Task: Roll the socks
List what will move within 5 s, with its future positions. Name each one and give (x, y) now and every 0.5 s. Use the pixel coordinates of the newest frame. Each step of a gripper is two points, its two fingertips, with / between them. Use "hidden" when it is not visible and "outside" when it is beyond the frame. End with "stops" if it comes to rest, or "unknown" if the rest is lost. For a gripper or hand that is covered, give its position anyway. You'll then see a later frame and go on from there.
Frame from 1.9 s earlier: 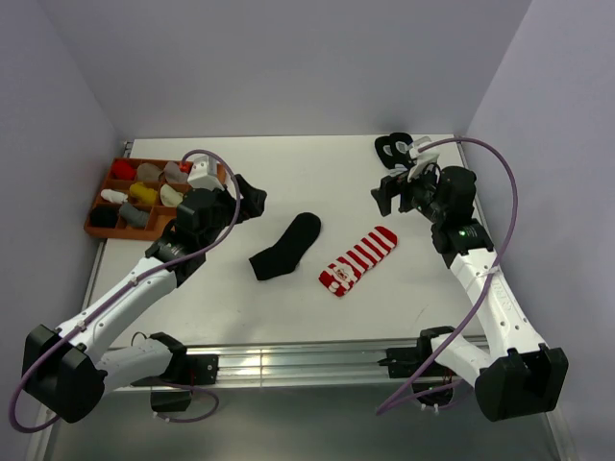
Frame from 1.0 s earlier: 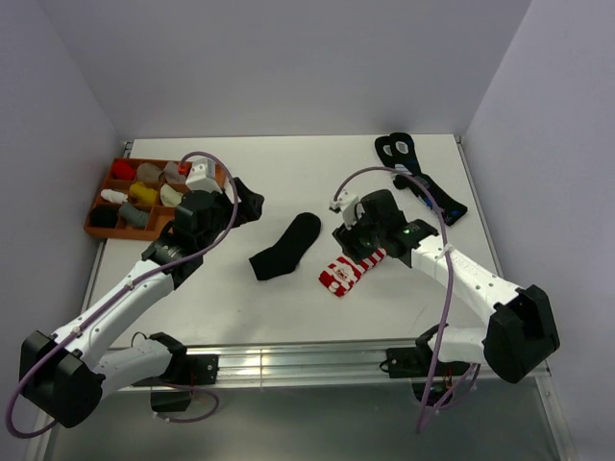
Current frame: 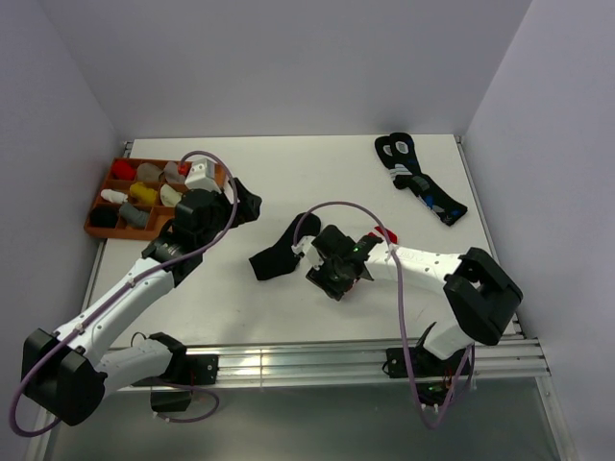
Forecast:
red and white striped sock: (358, 261) (354, 256) (349, 251) (346, 248) (346, 247) (344, 247) (346, 244) (347, 242) (341, 248) (331, 260) (330, 264)
plain black sock: (287, 249) (287, 249) (287, 249) (287, 249) (288, 244) (287, 244) (287, 244) (289, 242) (277, 239) (259, 238) (254, 237)
robot's left gripper: (229, 205)/(258, 198) (230, 205)/(258, 198) (236, 218)/(258, 212) (269, 243)/(274, 241) (289, 244)/(290, 244) (265, 230)/(266, 229) (273, 228)/(279, 225) (293, 240)/(296, 238) (275, 230)/(278, 228) (256, 233)/(261, 231) (265, 238)/(272, 237)
robot's right gripper: (330, 295)/(337, 283) (331, 293)/(336, 284) (326, 277)/(327, 277) (323, 267)/(324, 267) (324, 267)/(324, 267) (320, 268)/(320, 267) (324, 263)/(324, 262) (328, 259)/(328, 259) (323, 261)/(324, 261) (311, 282)/(312, 281) (316, 292)/(316, 292)

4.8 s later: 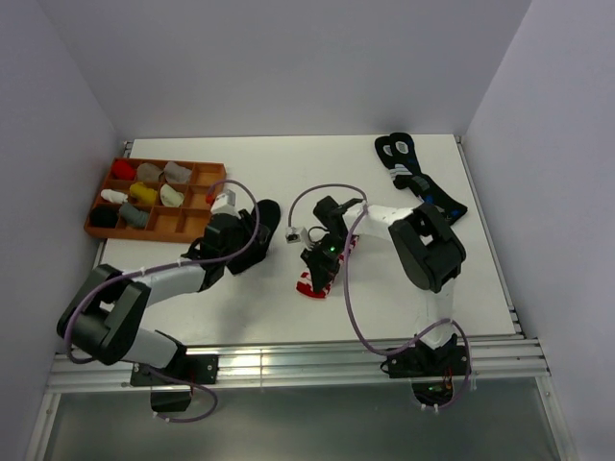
robot's left gripper: (260, 232)/(267, 229) (284, 259)/(291, 261) (311, 273)/(316, 278) (313, 280)/(318, 284) (312, 285)/(317, 289) (311, 282)/(318, 289) (312, 282)/(318, 288) (317, 285)/(320, 287) stops
robot's right gripper: (315, 291)/(315, 291) (320, 298)/(320, 298) (322, 297)/(322, 297) (323, 295)/(324, 294) (325, 293)/(325, 293) (326, 293)/(326, 293) (327, 294)/(327, 293) (327, 291)/(327, 291) (330, 290)/(330, 290) (335, 276)/(338, 271) (347, 268)/(349, 261)

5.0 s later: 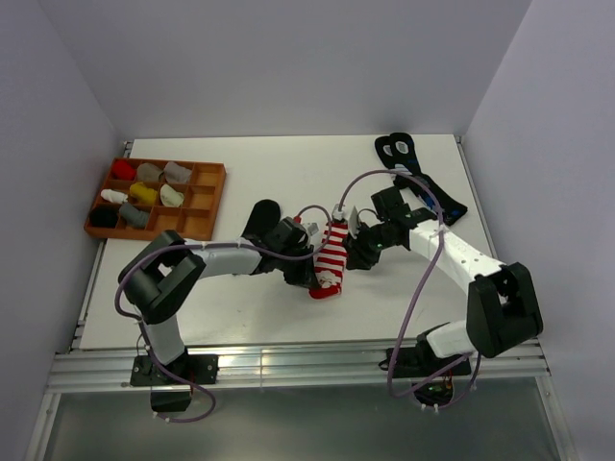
robot's left gripper: (318, 287)/(318, 287) (312, 288)/(312, 288) (314, 292)/(314, 292) (318, 290)/(318, 290) (318, 293)/(318, 293) (317, 291)/(322, 289) (306, 289)/(316, 286) (311, 284)/(322, 287) (318, 288)/(328, 295) (327, 291)/(331, 293) (337, 291)/(337, 291)
robot's right gripper: (347, 267)/(349, 260) (335, 288)/(335, 279) (325, 297)/(324, 286) (325, 300)/(324, 289) (324, 294)/(324, 293) (329, 290)/(329, 289) (331, 293)/(331, 293) (335, 295)/(335, 295) (337, 297)/(337, 296) (337, 296)/(338, 296) (341, 292)/(344, 287)

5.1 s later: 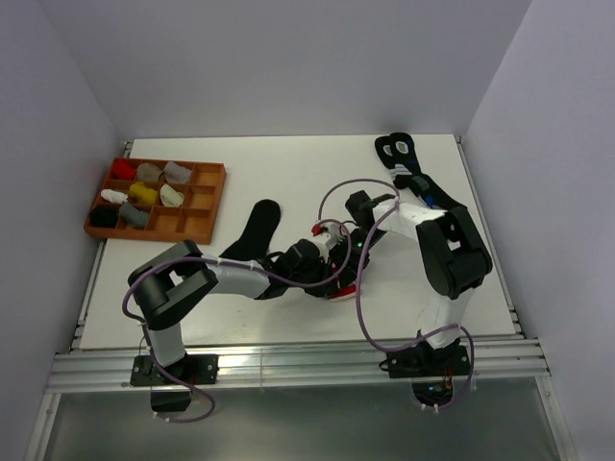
red and white striped sock: (337, 263) (334, 263) (320, 263) (320, 271) (321, 275) (320, 277) (317, 277) (320, 277) (324, 277) stops
robot's left gripper: (336, 290)/(337, 290) (331, 290)/(331, 290) (313, 291)/(313, 291) (314, 299)/(314, 299) (314, 303)/(314, 303) (315, 304)/(315, 304) (311, 305)/(316, 303) (307, 303)/(312, 301) (306, 295)/(313, 295) (309, 294)/(318, 299) (317, 297)/(326, 303)
robot's right gripper: (341, 287)/(345, 281) (356, 266)/(362, 259) (359, 267)/(363, 258) (337, 296)/(336, 284) (330, 313)/(327, 302) (325, 307)/(324, 301) (327, 306)/(327, 304) (330, 306)/(330, 305) stops

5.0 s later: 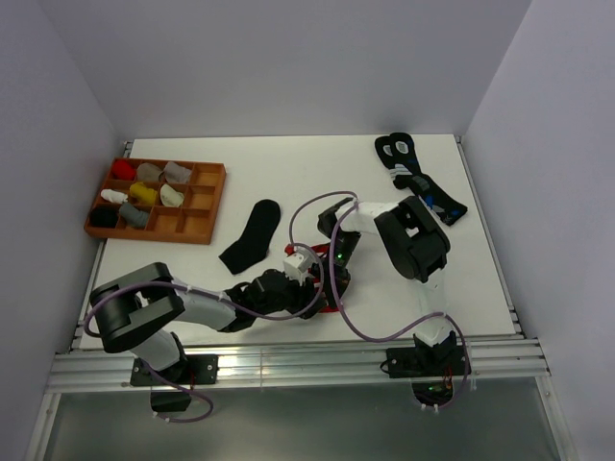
robot's left gripper: (317, 298)/(326, 303) (323, 303)/(325, 304) (331, 304)/(332, 304) (325, 303)/(326, 303) (314, 302)/(315, 302) (312, 307)/(313, 306) (313, 309)/(314, 308) (314, 309)/(315, 309) (312, 309)/(318, 306) (300, 297)/(308, 293) (291, 292)/(301, 290)
robot's right gripper: (332, 307)/(332, 307) (333, 306)/(333, 306) (338, 306)/(339, 301) (344, 287)/(347, 280) (345, 288)/(346, 276) (330, 308)/(328, 295) (325, 316)/(322, 304) (325, 317)/(322, 307) (325, 311)/(325, 309) (329, 311)/(328, 309) (332, 311)/(331, 310)

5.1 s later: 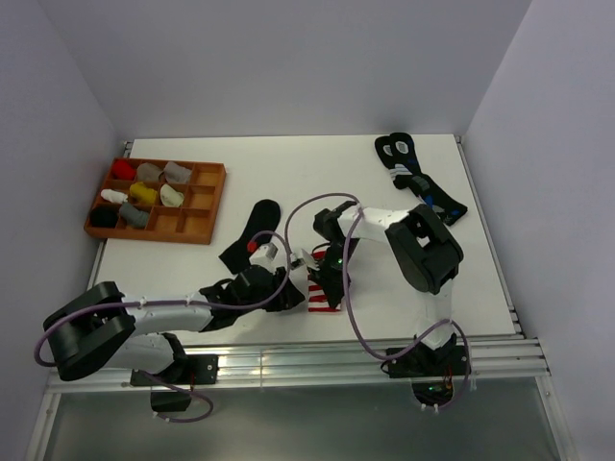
robot's left gripper: (292, 296)/(303, 295) (301, 298)/(311, 302) (314, 295)/(325, 303) (320, 296)/(331, 306) (320, 297)/(330, 308) (331, 305)/(332, 306) (333, 301)/(333, 301) (335, 300)/(335, 300) (332, 298)/(332, 298) (323, 300)/(323, 300) (319, 307)/(319, 307)
robot's right gripper: (331, 307)/(331, 306) (330, 304)/(330, 303) (333, 308)/(333, 307) (335, 310)/(335, 309) (336, 310)/(336, 309) (340, 311)/(340, 310) (339, 300)/(342, 294) (344, 272)/(349, 264) (356, 263)/(362, 255) (363, 264)/(368, 256) (346, 293)/(347, 280)

